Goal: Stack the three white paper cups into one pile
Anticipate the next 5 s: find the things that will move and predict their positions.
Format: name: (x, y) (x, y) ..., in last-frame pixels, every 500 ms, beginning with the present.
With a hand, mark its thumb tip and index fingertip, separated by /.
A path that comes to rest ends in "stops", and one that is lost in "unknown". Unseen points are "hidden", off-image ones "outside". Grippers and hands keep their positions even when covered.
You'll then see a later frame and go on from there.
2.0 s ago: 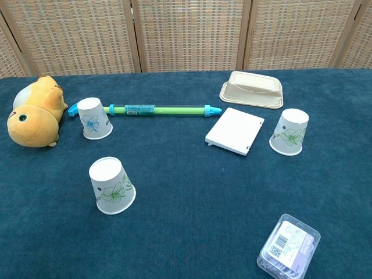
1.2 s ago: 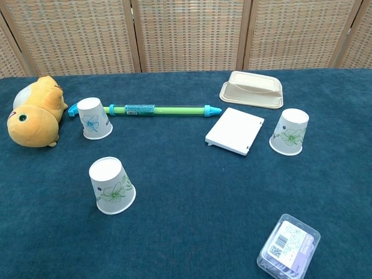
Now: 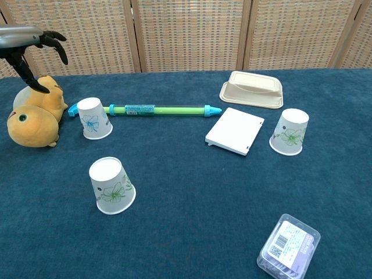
white paper cup with blue flower: (94, 119) (94, 119) (96, 119) (110, 106) (89, 120) (81, 139) (102, 156) (109, 179) stops
left robot hand: (48, 92)/(66, 63) (80, 115)/(96, 90) (88, 119)/(99, 99) (97, 107)/(112, 80) (67, 120)/(93, 88) (59, 139)/(87, 109) (78, 155)/(114, 124) (69, 149)/(123, 85) outside outside outside

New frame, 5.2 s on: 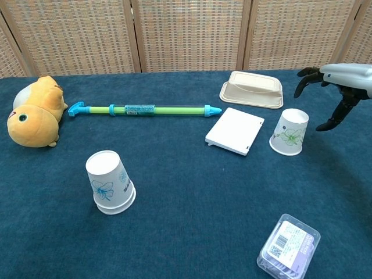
white paper cup with green flower: (289, 132) (290, 133) (285, 126) (257, 110) (210, 119) (199, 137) (199, 150) (194, 162) stops
left robot hand: outside outside outside outside outside outside outside outside outside (18, 109)/(36, 71) (104, 99)/(128, 70)
right robot hand: (317, 129)/(295, 97) (307, 134)/(291, 107) (296, 126)/(286, 102) (272, 110)/(257, 79) (228, 119)/(210, 84) (212, 136)/(197, 106) (220, 145)/(202, 112) (231, 151)/(203, 108) (312, 128)/(281, 74) outside outside

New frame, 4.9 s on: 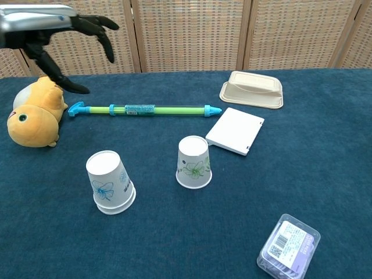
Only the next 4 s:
white paper cup with green flower: (194, 162) (194, 162) (193, 163) (185, 147) (168, 104) (103, 111) (79, 142) (99, 161) (108, 177)
left robot hand: (89, 92)/(112, 62) (147, 128)/(175, 101) (172, 153)/(198, 128) (169, 143)/(188, 120) (146, 100)/(168, 71) (73, 105)/(103, 76) (46, 134)/(81, 108) (58, 142)/(102, 107) (52, 138)/(106, 70)

